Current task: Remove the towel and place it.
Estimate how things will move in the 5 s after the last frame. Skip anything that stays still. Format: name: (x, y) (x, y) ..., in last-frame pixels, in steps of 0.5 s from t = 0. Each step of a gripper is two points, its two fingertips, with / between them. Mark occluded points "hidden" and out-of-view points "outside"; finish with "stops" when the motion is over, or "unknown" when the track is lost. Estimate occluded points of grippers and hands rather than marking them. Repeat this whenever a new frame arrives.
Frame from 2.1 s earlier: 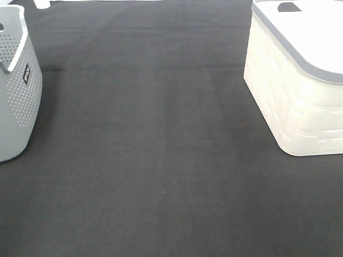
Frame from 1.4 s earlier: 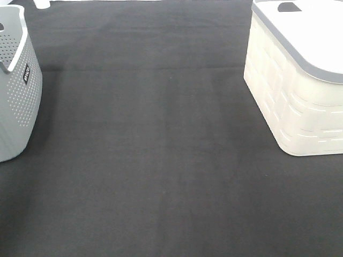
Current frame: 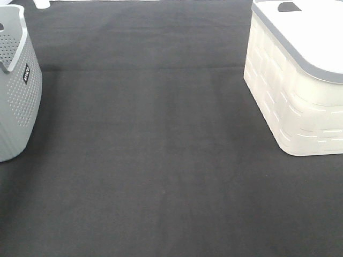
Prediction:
grey-purple towel: hidden hidden hidden hidden hidden hidden hidden hidden (8, 26) (79, 25) (98, 34)

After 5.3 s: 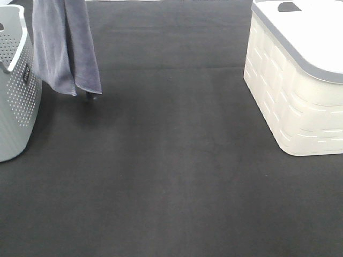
grey-purple towel: (65, 46) (96, 55) (114, 60) (111, 59) (110, 58) (110, 57) (111, 55) (113, 58) (133, 63) (143, 59) (148, 52)
right gripper: outside outside (214, 98)/(220, 112) (143, 108)/(154, 125) (122, 100)/(128, 112) (116, 104)/(119, 116) (111, 107)/(113, 115) (114, 105)/(117, 113) (153, 104)/(158, 109) outside outside

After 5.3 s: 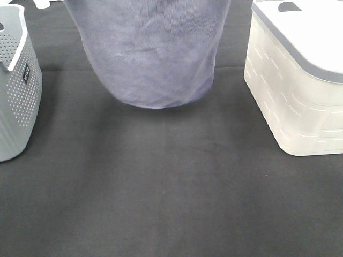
grey-purple towel: (151, 47) (156, 39) (161, 35) (165, 68) (165, 93) (165, 107) (165, 112) (165, 116) stops
left gripper: outside outside (85, 9)/(84, 13) (94, 66)/(92, 71) (93, 110)/(90, 115) (91, 114)/(87, 119) (102, 60)/(98, 67) (113, 6)/(109, 15) outside outside outside
right gripper: outside outside (215, 12)/(217, 17) (229, 59)/(231, 64) (233, 106)/(234, 112) (231, 123)/(235, 132) (239, 74)/(252, 95) (248, 25)/(268, 59) outside outside outside

